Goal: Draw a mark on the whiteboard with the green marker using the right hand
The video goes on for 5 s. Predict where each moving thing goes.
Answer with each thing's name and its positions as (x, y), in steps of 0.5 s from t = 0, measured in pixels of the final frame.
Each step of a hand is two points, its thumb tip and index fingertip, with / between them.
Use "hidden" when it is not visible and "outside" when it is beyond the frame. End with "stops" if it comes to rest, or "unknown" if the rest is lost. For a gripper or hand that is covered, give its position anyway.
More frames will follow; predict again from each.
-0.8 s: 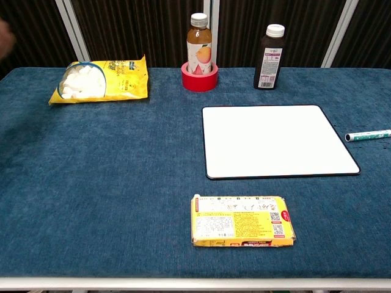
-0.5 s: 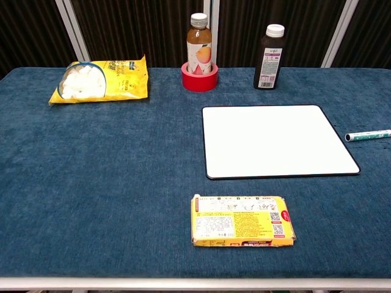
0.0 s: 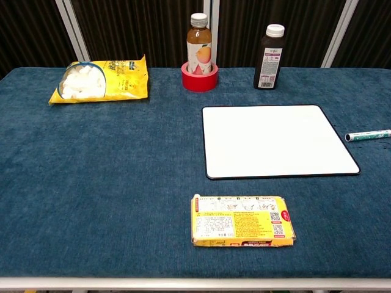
green and white marker: (370, 135) (370, 135) (368, 135) (365, 132) (351, 120) (289, 94) (261, 101) (236, 116) (237, 117) (241, 115) (258, 121)
right robot hand: outside (368, 140)/(364, 125) (363, 139)/(360, 128) (357, 137)/(356, 129) (344, 122)/(345, 114) (290, 84)/(289, 76) (260, 90)/(261, 83) (234, 105)/(236, 98) (235, 106)/(236, 100) (239, 104)/(240, 98) (256, 111)/(256, 105)

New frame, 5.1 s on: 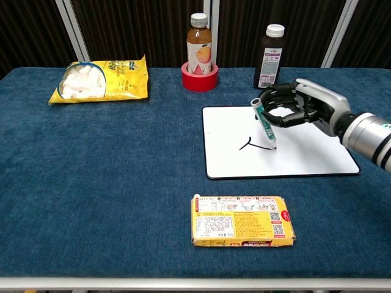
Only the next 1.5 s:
green and white marker: (265, 123) (318, 100) (378, 120) (372, 135)
right robot hand: (262, 114)/(263, 106) (314, 99)/(312, 89) (373, 126)/(373, 117) (368, 133)/(360, 128)

